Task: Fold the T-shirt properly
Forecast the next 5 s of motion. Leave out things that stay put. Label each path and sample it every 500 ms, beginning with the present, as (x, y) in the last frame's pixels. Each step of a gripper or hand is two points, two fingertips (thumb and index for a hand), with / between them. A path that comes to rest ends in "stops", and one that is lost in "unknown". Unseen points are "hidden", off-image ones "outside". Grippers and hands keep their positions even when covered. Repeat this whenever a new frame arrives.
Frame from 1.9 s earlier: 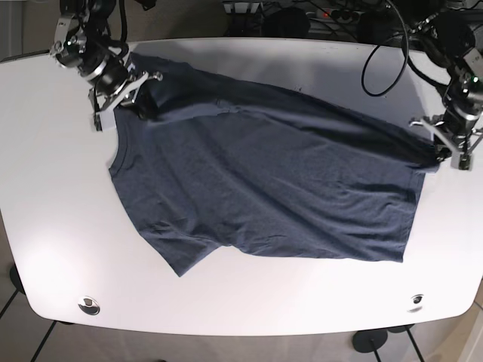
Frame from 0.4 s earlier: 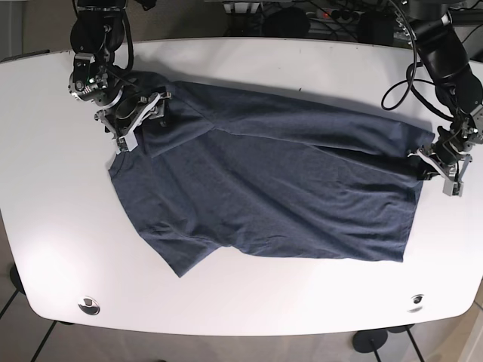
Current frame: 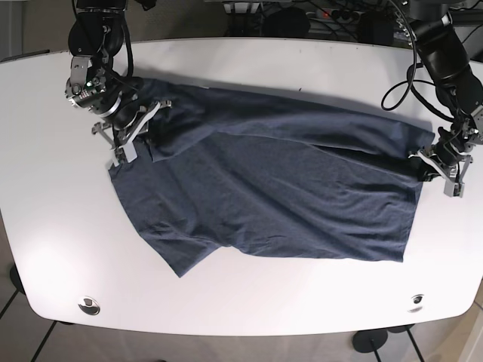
navy blue T-shirt: (263, 173) (264, 179) (264, 179) (265, 176) (268, 143) (268, 125) (268, 122) stops
robot's left gripper: (425, 185)/(425, 185) (430, 185)/(428, 185) (450, 177)/(426, 173) (434, 153)/(423, 153) (440, 108)/(439, 108) (457, 91)/(434, 89) (436, 181)/(412, 175) (435, 195)/(412, 190) (446, 192)/(425, 198) (430, 191)/(429, 191) (432, 215)/(432, 215)
robot's right gripper: (154, 143)/(152, 143) (150, 164)/(135, 167) (140, 108)/(103, 107) (128, 107)/(125, 106) (118, 89)/(115, 89) (125, 68)/(86, 66) (134, 154)/(95, 154) (165, 193)/(130, 197) (169, 195)/(166, 195) (168, 196)/(166, 196) (156, 216)/(153, 217)

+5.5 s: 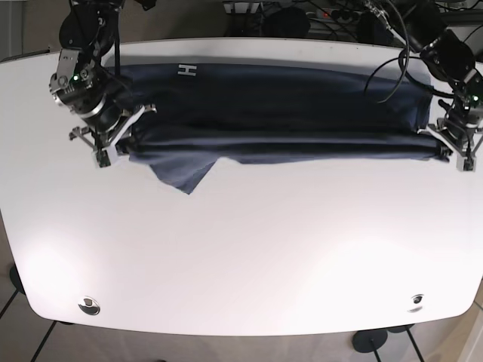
navy blue T-shirt: (268, 118) (257, 106) (257, 106) (257, 105) (257, 103) (257, 103) (257, 107) (256, 127) (248, 146) (233, 146) (219, 145)
robot's left gripper: (448, 159)/(447, 159) (449, 139)/(427, 136) (416, 138)/(392, 131) (415, 133)/(393, 127) (415, 133)/(392, 128) (415, 134)/(393, 128) (415, 134)/(393, 129) (410, 159)/(389, 157) (428, 157)/(403, 159) (403, 152)/(401, 153) (316, 162)/(314, 161)
robot's right gripper: (132, 150)/(129, 150) (142, 110)/(111, 114) (175, 154)/(145, 160) (192, 158)/(182, 161) (175, 135)/(173, 136) (129, 105)/(102, 104) (175, 112)/(168, 114) (167, 135)/(164, 136) (163, 154)/(160, 155) stops

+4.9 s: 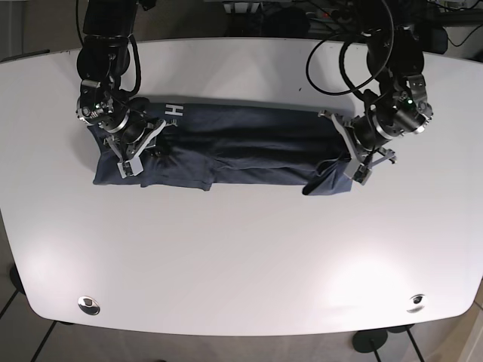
navy blue T-shirt: (221, 146) (211, 145) (214, 144) (213, 145) (212, 145) (213, 146) (224, 149) (234, 150) (242, 150) (255, 149) (256, 150)
robot's left gripper: (332, 165)/(330, 163) (265, 154)/(263, 152) (237, 177)/(211, 157) (322, 169)/(320, 168) (322, 163)/(320, 162) (313, 163)/(311, 163) (284, 155)/(282, 155) (282, 155)/(280, 155) (318, 166)/(316, 166) (395, 167)/(392, 167) (291, 149)/(288, 148)
robot's right gripper: (164, 153)/(161, 153) (165, 152)/(163, 152) (169, 153)/(166, 153) (129, 174)/(100, 170) (129, 148)/(108, 136) (137, 153)/(135, 153) (200, 149)/(197, 151) (244, 158)/(240, 159) (281, 159)/(246, 171) (337, 143)/(304, 159) (214, 197)/(212, 197)

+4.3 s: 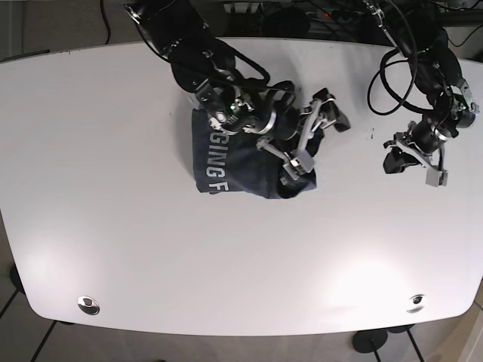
navy blue T-shirt: (254, 149) (256, 150) (257, 150) (271, 167) (282, 176) (292, 175) (322, 174) (440, 140) (477, 120) (479, 138) (478, 120)
white T-shirt with yellow print: hidden hidden hidden hidden hidden hidden hidden hidden (276, 296) (261, 242) (258, 230)
robot's left gripper: (394, 177)/(392, 177) (324, 166)/(321, 164) (299, 131)/(297, 130) (315, 194)/(313, 194) (335, 240)/(321, 241) (297, 215)/(280, 211) (335, 191)/(320, 186) outside/(472, 145) outside (450, 195)/(436, 189) (348, 190)/(332, 181)
robot's right gripper: (341, 133)/(308, 150) (245, 182)/(235, 184) (205, 189)/(203, 189) (201, 159)/(199, 160) (258, 137)/(257, 138) (255, 140)/(253, 141) (223, 156)/(221, 156) (223, 163)/(222, 164) (220, 159)/(218, 160) (221, 158)/(220, 159) (217, 175)/(194, 180)

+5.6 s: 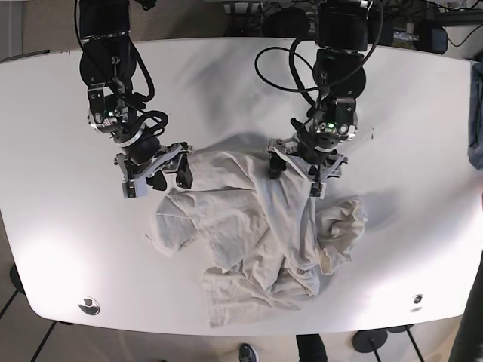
navy blue T-shirt: (477, 116) (466, 256) (463, 289) hidden hidden hidden hidden hidden hidden hidden hidden
white T-shirt with yellow print: (258, 230) (266, 219) (309, 167) (333, 155) (350, 149) (358, 150) (289, 274) (263, 236) (275, 183) stops
human hand: outside (478, 282)/(481, 273) (475, 300)/(481, 304) outside outside outside outside outside outside outside outside
robot's left gripper: (313, 190)/(281, 187) (317, 181)/(314, 181) (394, 145)/(391, 143) (432, 135)/(429, 135) (431, 136)/(428, 135) (454, 171)/(451, 170) outside (386, 202)/(384, 201) (407, 137)/(405, 137) stops
robot's right gripper: (185, 187)/(163, 188) (184, 188)/(162, 189) (201, 212)/(180, 214) (242, 215)/(209, 216) (249, 198)/(247, 199) (209, 225)/(207, 225) outside (104, 205)/(103, 204) (123, 124)/(122, 123) (146, 185)/(115, 179) (173, 220)/(144, 217)

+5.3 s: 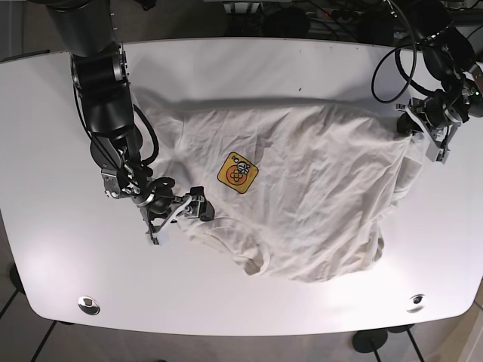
white T-shirt with yellow print: (275, 182) (263, 178) (261, 225) (285, 283) (283, 232) (282, 182) (280, 151) (280, 149) (277, 153) (266, 158) (260, 158)
robot's left gripper: (406, 138)/(404, 137) (417, 160)/(414, 159) (419, 251)/(416, 250) (457, 321)/(454, 321) (396, 130)/(393, 129) (404, 110)/(398, 108) (404, 110)/(401, 109) (404, 110)/(402, 109) (407, 115)/(405, 114) (396, 160)/(394, 159) (401, 145)/(399, 144)
robot's right gripper: (207, 213)/(179, 214) (174, 211)/(172, 211) (137, 269)/(135, 269) (112, 339)/(109, 339) (115, 119)/(113, 119) (123, 104)/(109, 103) (180, 160)/(147, 170) (216, 156)/(185, 165) (211, 162)/(210, 163) (163, 178)/(161, 179) (190, 108)/(188, 108)

